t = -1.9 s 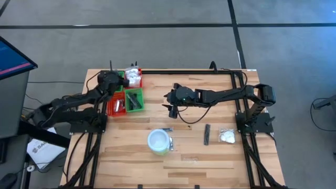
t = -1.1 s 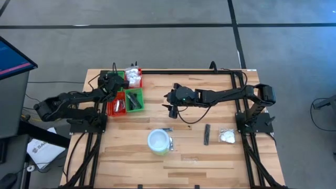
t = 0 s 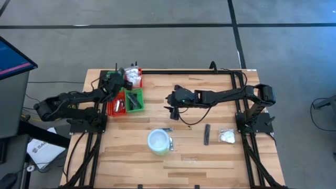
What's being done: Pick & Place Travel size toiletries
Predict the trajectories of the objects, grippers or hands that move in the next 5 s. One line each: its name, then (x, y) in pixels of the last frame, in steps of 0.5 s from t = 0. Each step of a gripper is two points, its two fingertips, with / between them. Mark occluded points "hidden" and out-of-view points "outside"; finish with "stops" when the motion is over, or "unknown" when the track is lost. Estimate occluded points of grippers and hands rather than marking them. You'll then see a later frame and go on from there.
clear bag of white cotton pads: (227, 136) (227, 136) (227, 136) hidden hidden (227, 136) (227, 136) hidden hidden (208, 122) (189, 111)
robot's left gripper: (118, 77)/(126, 78) (130, 83)/(136, 87) (136, 89)/(142, 94) (137, 88)/(143, 93) stops
robot's right gripper: (164, 106)/(165, 99) (173, 116)/(174, 108) (196, 123)/(198, 116) (218, 136)/(220, 132) (223, 144)/(226, 138) (225, 141)/(227, 136) (224, 140)/(226, 135) (224, 136)/(224, 135) (217, 135)/(217, 135) (206, 124)/(206, 124) (187, 114)/(187, 114)

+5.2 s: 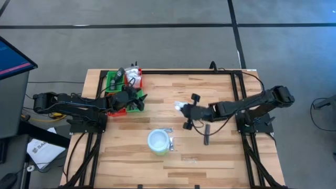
clear bag of white cotton pads: (181, 107) (169, 104) (165, 104) (163, 105) (161, 108) (160, 108) (161, 106) (151, 98) (143, 87) (137, 82) (134, 80)
robot's left gripper: (142, 89)/(147, 94) (150, 91)/(153, 98) (153, 96)/(153, 105) (152, 95)/(151, 105) (158, 98)/(156, 108) (158, 102)/(157, 107) (158, 102)/(158, 102) (148, 95)/(148, 95) (142, 84)/(142, 84) (136, 79)/(136, 79) (133, 79)/(133, 79)
robot's right gripper: (179, 109)/(179, 109) (167, 106)/(167, 106) (165, 107)/(165, 107) (165, 106)/(165, 106) (161, 109)/(161, 109) (160, 106)/(160, 106) (162, 106)/(162, 106) (168, 109)/(167, 104) (169, 117)/(168, 111) (170, 120)/(169, 115) (170, 120)/(169, 115)

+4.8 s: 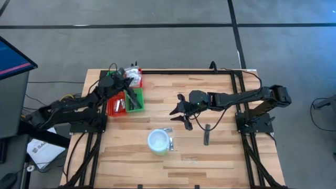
robot's left gripper: (133, 78)/(133, 78) (134, 79)/(134, 79) (134, 80)/(134, 80) (131, 78)/(132, 78) (132, 76)/(136, 79) (137, 79)/(140, 83) (145, 91)/(147, 95) (146, 94)/(148, 98) stops
robot's right gripper: (170, 120)/(169, 115) (170, 120)/(169, 115) (170, 120)/(169, 115) (170, 120)/(169, 115) (171, 120)/(170, 116) (179, 124)/(179, 120) (196, 130)/(197, 127) (201, 133)/(204, 129) (202, 137)/(209, 131) (203, 138)/(210, 133) (202, 138)/(211, 136)

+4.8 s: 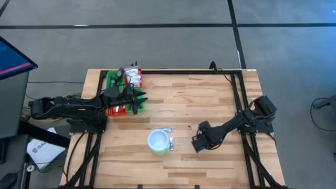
robot's right gripper: (203, 138)/(212, 135) (202, 138)/(211, 137) (205, 137)/(210, 137) (208, 137)/(210, 136) (211, 133)/(211, 133) (207, 121)/(207, 121) (207, 123)/(207, 123) (206, 125)/(209, 124) (202, 126)/(209, 124) stops

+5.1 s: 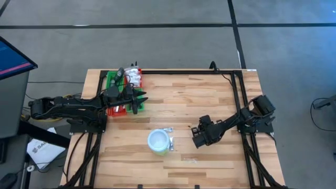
black wrapped comb: hidden hidden hidden hidden hidden (161, 104) (157, 104) (157, 104) (157, 105) (155, 102) (148, 98)
robot's left gripper: (147, 93)/(148, 98) (147, 93)/(148, 98) (147, 93)/(148, 98) (147, 93)/(148, 98) (149, 97)/(148, 102) (148, 100)/(147, 106) (151, 98)/(150, 104) (159, 103)/(157, 109) (159, 106)/(158, 109) (158, 104)/(158, 104) (148, 94)/(148, 94)
robot's right gripper: (204, 126)/(207, 125) (207, 126)/(207, 126) (206, 123)/(206, 123) (198, 114)/(198, 114) (173, 103)/(173, 103) (157, 102)/(157, 102) (154, 103)/(154, 103) (154, 103)/(154, 103) (154, 102)/(154, 102) (158, 102)/(158, 102) (167, 102)/(167, 102)

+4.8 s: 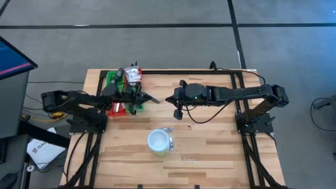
black wrapped comb: (150, 98) (144, 98) (138, 99) (132, 99) stops
robot's left gripper: (152, 97)/(152, 97) (141, 93)/(141, 93) (133, 96)/(134, 96) (133, 96)/(133, 97) (131, 95)/(133, 97) (132, 96)/(134, 99) stops
robot's right gripper: (165, 100)/(165, 100) (169, 104)/(169, 104) (172, 109)/(172, 109) (175, 112)/(175, 112) (174, 113)/(174, 113) (175, 117)/(175, 117) (175, 127)/(175, 127) (173, 133)/(173, 130) (169, 135)/(170, 130) (169, 134)/(170, 128) (167, 131)/(168, 125)

